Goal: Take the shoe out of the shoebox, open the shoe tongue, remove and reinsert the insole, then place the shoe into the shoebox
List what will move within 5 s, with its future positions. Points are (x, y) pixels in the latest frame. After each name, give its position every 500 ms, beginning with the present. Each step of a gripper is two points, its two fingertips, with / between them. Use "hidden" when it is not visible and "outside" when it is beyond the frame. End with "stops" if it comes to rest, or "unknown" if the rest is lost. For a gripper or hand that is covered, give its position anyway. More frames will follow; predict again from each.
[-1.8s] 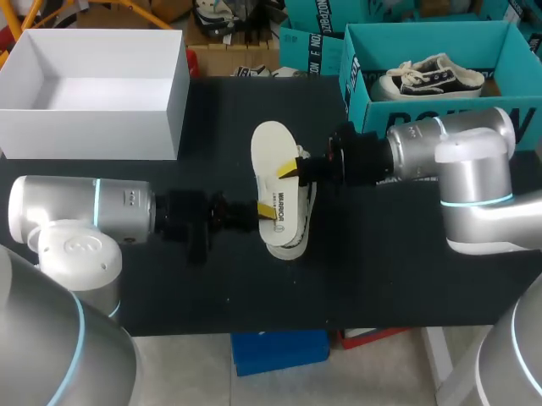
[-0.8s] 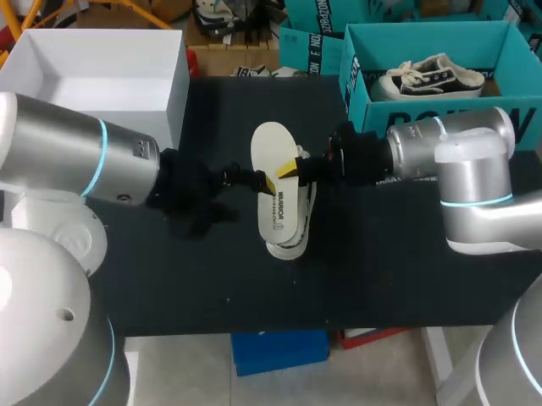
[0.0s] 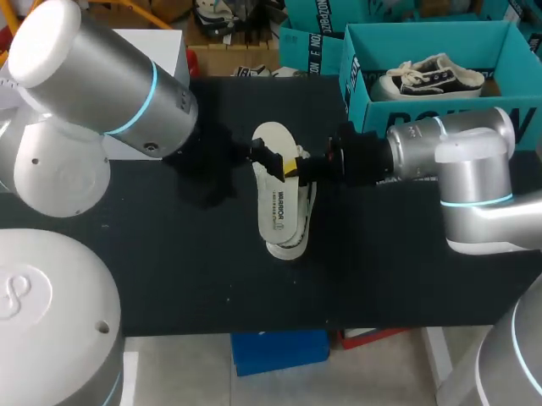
robot's left gripper: (286, 174)/(243, 188) (288, 175)/(242, 187) (284, 179)/(236, 193) (293, 175)/(242, 189) (299, 161)/(249, 175) (295, 137)/(248, 150) (296, 112)/(251, 124) (301, 114)/(257, 126) (302, 139)/(255, 152) (305, 169)/(255, 182) (308, 178)/(259, 196)

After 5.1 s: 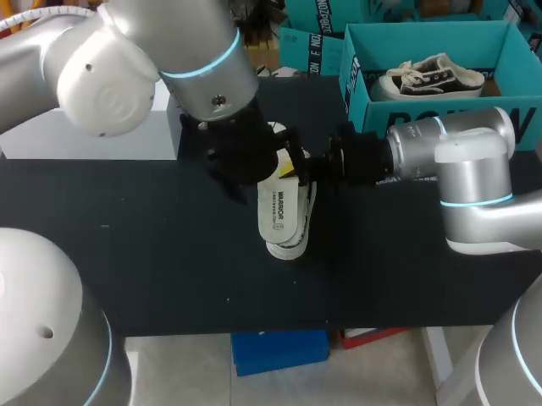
white insole: (276, 182) (276, 182) (276, 182) (276, 182) (276, 182) (276, 182) (276, 182) (276, 182) (276, 182) (275, 187) (271, 200)
robot's left gripper: (303, 176)/(255, 196) (276, 167)/(237, 194) (261, 159)/(235, 195) (254, 169)/(239, 207) (227, 159)/(234, 195) (242, 154)/(249, 187) (248, 149)/(253, 182) (258, 148)/(262, 177) (264, 145)/(267, 171) (272, 155)/(272, 161) (269, 173)/(269, 174)
robot's right gripper: (278, 175)/(278, 177) (278, 175)/(278, 177) (278, 175)/(278, 177) (278, 175)/(278, 177) (278, 175)/(278, 177) (278, 175)/(278, 177) (278, 175)/(278, 177) (278, 175)/(278, 177) (278, 175)/(278, 177) (278, 175)/(278, 177) (280, 163)/(287, 185)

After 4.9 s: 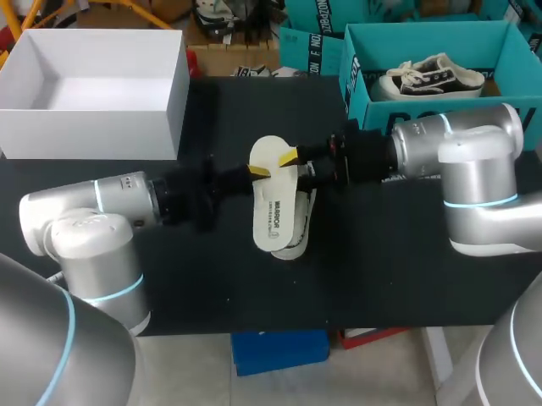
white insole: (274, 194) (263, 224) (258, 236) (255, 246) (254, 251) (255, 251) (255, 252) (255, 255) (254, 254) (264, 242) (267, 237)
robot's left gripper: (271, 170)/(271, 172) (265, 200)/(265, 202) (260, 215)/(260, 217) (261, 221)/(260, 223) (262, 226)/(261, 228) (263, 227)/(262, 229) (262, 228)/(261, 230) (268, 234)/(267, 236) (262, 232)/(261, 233) (274, 220)/(273, 222) (276, 218)/(275, 219)
robot's right gripper: (278, 165)/(283, 183) (297, 162)/(309, 195) (326, 175)/(343, 212) (346, 183)/(366, 223) (349, 196)/(370, 237) (348, 191)/(367, 232) (357, 184)/(375, 225) (362, 186)/(380, 228) stops

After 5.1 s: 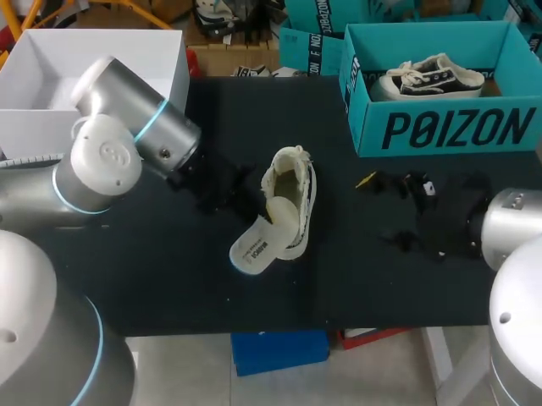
white insole: (268, 236) (273, 228) (278, 224) (283, 220) (286, 216) (287, 215) stops
robot's left gripper: (276, 217)/(274, 218) (281, 208)/(279, 210) (285, 201)/(283, 203) (291, 198)/(290, 199) (290, 194)/(288, 195) (290, 192)/(289, 193) (299, 188)/(290, 195) (295, 201)/(285, 209) (295, 207)/(285, 215) (285, 220)/(283, 222) (284, 217)/(283, 219)

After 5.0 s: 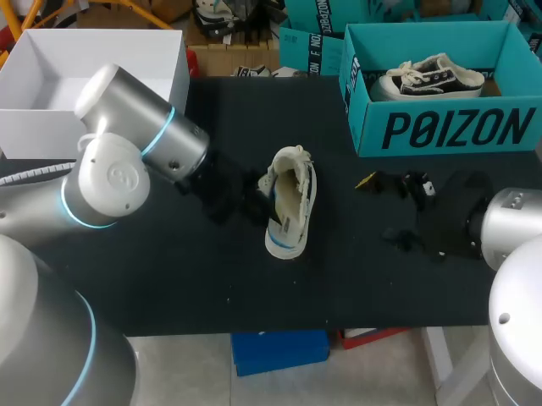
robot's left gripper: (284, 217)/(283, 219) (285, 209)/(283, 211) (289, 201)/(287, 203) (298, 193)/(282, 205) (302, 200)/(274, 223) (289, 212)/(282, 217) (285, 215)/(283, 216) (289, 209)/(287, 210) (297, 191)/(274, 208) (292, 191)/(269, 203) (278, 216)/(278, 216)

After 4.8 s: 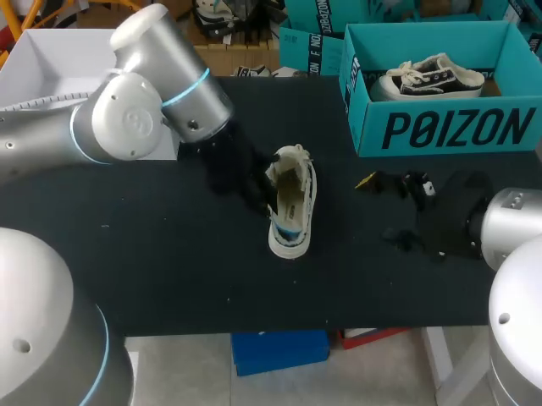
robot's left gripper: (282, 207)/(274, 210) (280, 220)/(280, 220) (281, 228)/(281, 228) (289, 218)/(289, 218) (285, 219)/(285, 219) (290, 226)/(290, 226) (294, 230)/(294, 230) (299, 208)/(299, 208) (270, 167)/(270, 167) (267, 152)/(267, 152) (282, 141)/(282, 141)

